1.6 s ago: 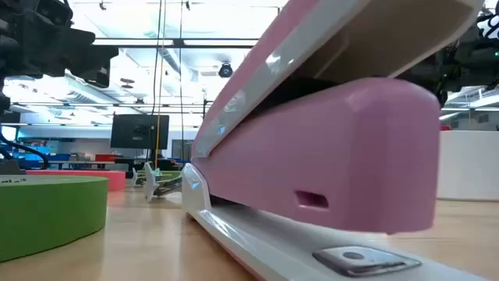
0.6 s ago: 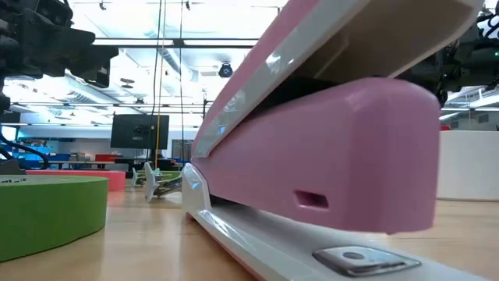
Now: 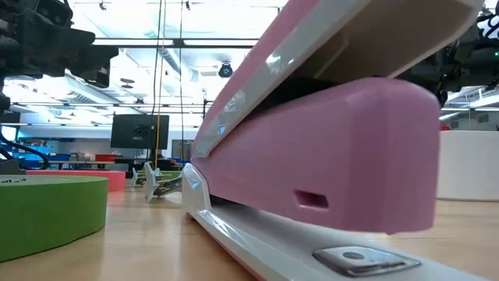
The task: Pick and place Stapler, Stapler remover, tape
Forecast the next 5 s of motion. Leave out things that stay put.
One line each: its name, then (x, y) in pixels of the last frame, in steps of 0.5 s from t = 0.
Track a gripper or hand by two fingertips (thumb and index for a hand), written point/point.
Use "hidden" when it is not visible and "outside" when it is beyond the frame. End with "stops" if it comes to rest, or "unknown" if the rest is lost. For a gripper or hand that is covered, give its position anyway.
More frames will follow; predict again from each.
robot's left gripper: (116, 53)/(94, 41) (116, 52)/(94, 40) (126, 44)/(110, 32) (135, 51)/(125, 40) (158, 59)/(158, 52) (230, 103)/(231, 99) (249, 146)/(251, 146) (250, 154)/(251, 155) (254, 168)/(256, 173) (251, 172)/(254, 176) (251, 176)/(253, 180)
robot's right gripper: (386, 75)/(385, 82) (385, 76)/(385, 82) (391, 40)/(391, 47) outside (313, 34)/(316, 36) (311, 38)/(313, 40) (313, 40)/(314, 42) (312, 38)/(313, 41) stops

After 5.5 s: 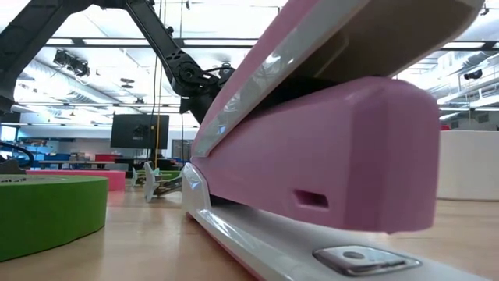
person's hand: outside outside outside (138, 123)/(135, 129) (128, 153)/(136, 164) (73, 159)/(72, 168) outside outside outside outside outside
robot's left gripper: (257, 180)/(257, 181) (256, 181)/(256, 181) (241, 160)/(241, 162) (217, 160)/(227, 161) (210, 168)/(225, 169) (214, 175)/(226, 176) (214, 176)/(223, 177) (218, 177)/(219, 177) (224, 160)/(224, 160) (255, 92)/(255, 92) (264, 62)/(264, 62)
robot's right gripper: (311, 36)/(312, 39) (312, 37)/(313, 40) (313, 39)/(314, 42) (313, 39)/(314, 42) (313, 38)/(314, 41) (313, 39)/(314, 42) (313, 38)/(313, 41) (313, 38)/(313, 41) (315, 41)/(315, 44) (310, 58)/(310, 63) (271, 60)/(273, 70)

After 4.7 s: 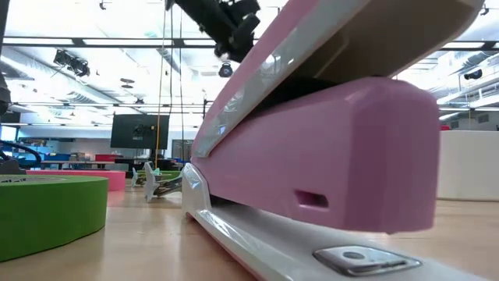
robot's left gripper: (263, 69)/(263, 69) (266, 60)/(266, 60) (268, 55)/(268, 55) (263, 51)/(265, 51) (220, 61)/(221, 62) (188, 77)/(189, 78) (185, 79)/(186, 80) (180, 82)/(181, 83) (178, 112)/(179, 113) (172, 163)/(172, 164) (166, 164)/(170, 168)
robot's right gripper: (291, 61)/(291, 68) (265, 63)/(267, 74) (261, 69)/(262, 71) (269, 70)/(269, 70) (347, 89)/(347, 89) (432, 113)/(432, 113) (454, 120)/(453, 124) (420, 105)/(414, 116) (363, 61)/(356, 76) (356, 52)/(349, 68) (356, 52)/(349, 67)

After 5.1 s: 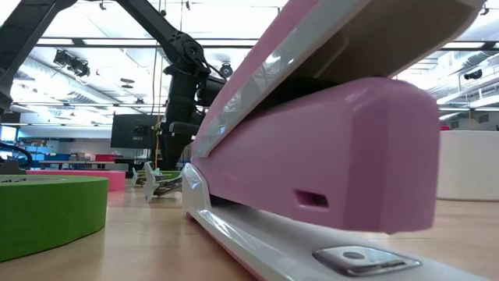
green tape roll: (160, 176) (155, 176) (170, 150) (225, 52) (248, 24) (267, 5) (278, 4) (282, 5) hidden hidden hidden
robot's left gripper: (165, 165)/(170, 168) (151, 181)/(153, 184) (166, 168)/(167, 169) (230, 36)/(228, 29) outside outside outside outside (252, 48)/(249, 29) (252, 52)/(249, 34) (250, 53)/(248, 36)
robot's right gripper: (356, 52)/(349, 67) (353, 48)/(346, 63) (345, 55)/(343, 68) (325, 30)/(327, 44) (297, 8)/(302, 23) (281, 6)/(286, 21) (279, 16)/(282, 24) (283, 27)/(285, 30) (346, 71)/(349, 72) (381, 110)/(384, 109) (394, 129)/(397, 127)

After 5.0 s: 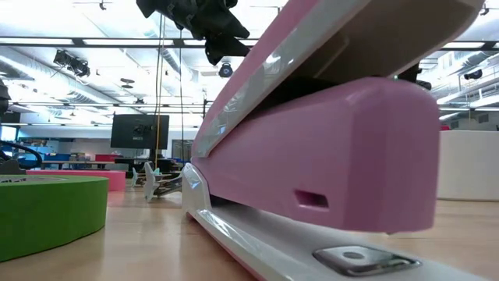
robot's left gripper: (250, 53)/(248, 36) (249, 55)/(246, 38) (249, 55)/(246, 38) (248, 56)/(246, 38) (247, 57)/(245, 39) (247, 57)/(244, 39) (247, 57)/(244, 40) (244, 65)/(244, 49) (182, 108)/(181, 102) (88, 141)/(75, 139) (76, 164)/(67, 165)
robot's right gripper: (394, 129)/(397, 127) (403, 134)/(405, 132) (402, 138)/(410, 129) (401, 138)/(410, 129) (397, 139)/(405, 133) (388, 147)/(397, 143) (369, 149)/(378, 145) (360, 126)/(369, 127) (340, 70)/(341, 83) (336, 36)/(332, 53) (336, 32)/(332, 50)

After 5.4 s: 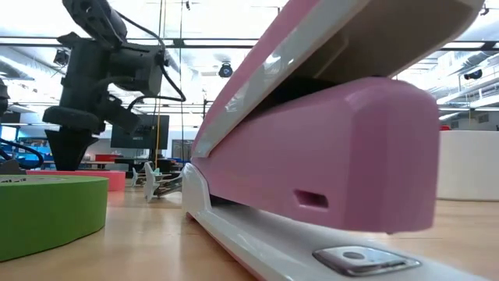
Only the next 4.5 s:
pink tape roll: (76, 180) (125, 139) (173, 98) (221, 63) (253, 49) (260, 51) hidden hidden hidden hidden
robot's left gripper: (69, 179)/(65, 182) (69, 184)/(68, 186) (134, 121)/(135, 122) (219, 55)/(223, 56) (243, 50)/(248, 52) (246, 52)/(251, 54) (231, 57)/(242, 64) (229, 60)/(239, 67) (232, 63)/(241, 69) (232, 67)/(240, 73)
robot's right gripper: (335, 30)/(331, 47) (334, 30)/(331, 47) (324, 47)/(324, 61) (293, 22)/(296, 38) (274, 26)/(280, 45) (274, 46)/(277, 51) (312, 59)/(315, 62) (362, 62)/(365, 65) (379, 64)/(382, 69) (387, 100)/(391, 104)

